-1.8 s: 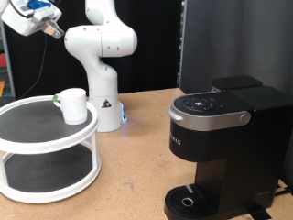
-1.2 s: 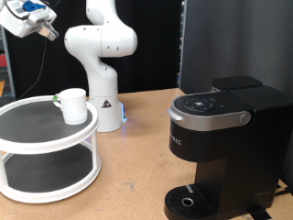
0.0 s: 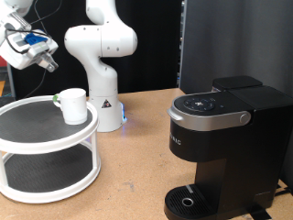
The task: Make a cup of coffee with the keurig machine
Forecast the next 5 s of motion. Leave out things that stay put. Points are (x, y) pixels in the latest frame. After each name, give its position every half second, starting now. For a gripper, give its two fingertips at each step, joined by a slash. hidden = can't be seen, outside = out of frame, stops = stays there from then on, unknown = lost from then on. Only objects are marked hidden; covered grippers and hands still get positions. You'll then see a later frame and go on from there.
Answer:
white mug: (73, 106) (73, 106) (73, 106) (73, 106) (73, 106) (73, 106) (73, 106) (72, 106) (72, 107) (74, 97) (75, 77)
gripper: (57, 59)/(57, 59) (55, 72)/(55, 72) (53, 83)/(54, 83) (53, 91)/(53, 91) (46, 95)/(56, 89) (48, 98)/(62, 89) (48, 100)/(64, 93) (50, 101)/(65, 93) (54, 101)/(61, 98) (57, 100)/(59, 99) (60, 85)/(61, 84)

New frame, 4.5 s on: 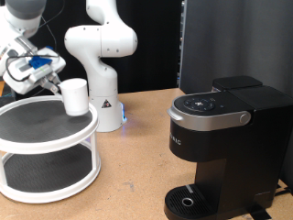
white mug: (74, 97) (75, 77) (88, 83) (106, 95) (109, 98) (122, 110) (123, 111) (134, 121) (140, 129) (144, 137) (143, 147)
gripper: (57, 100)/(59, 99) (60, 85)/(61, 84) (61, 72)/(62, 71) (77, 81)/(78, 80) (93, 91)/(95, 90) (97, 92)/(99, 91) (106, 101)/(108, 100) (108, 103)/(110, 102) (121, 113)/(122, 112) (127, 118)/(129, 117) (129, 129)/(131, 127)

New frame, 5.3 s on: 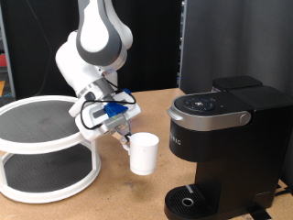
white mug: (143, 153) (144, 159) (151, 164) (160, 169) (170, 174) (181, 179) (185, 184) (186, 189) stops
gripper: (129, 135)/(131, 134) (129, 142)/(130, 141) (130, 147)/(132, 146) (137, 153)/(139, 152) (147, 157)/(148, 156) (157, 160)/(159, 159) (167, 165)/(169, 163) (170, 169)/(171, 167) (165, 174)/(174, 166) (157, 165)/(171, 149) (145, 152)/(159, 137)

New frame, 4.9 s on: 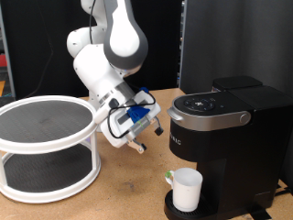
gripper: (145, 152)/(159, 138) (145, 146)/(160, 131) (144, 122)/(160, 107) (150, 110)/(164, 94) (159, 75)/(173, 60) (161, 53)/(174, 39) (161, 54)/(171, 45) (159, 56)/(160, 48) (154, 58)/(149, 51) (161, 60)/(155, 53) (184, 62)/(172, 58)

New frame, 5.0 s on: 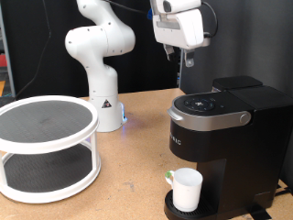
gripper: (184, 62)/(172, 58) (188, 66)/(173, 60) (203, 65)/(187, 58) (215, 63)/(198, 57) (222, 61)/(203, 55) (219, 68)/(201, 60) (216, 81)/(198, 73) (207, 90)/(196, 84) (199, 95)/(198, 94) (198, 103)/(198, 103) (199, 105)/(199, 104)

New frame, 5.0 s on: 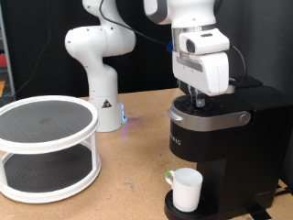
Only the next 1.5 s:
gripper: (199, 105)/(199, 104) (197, 104)/(197, 104) (193, 103)/(193, 103) (193, 104)/(193, 104)

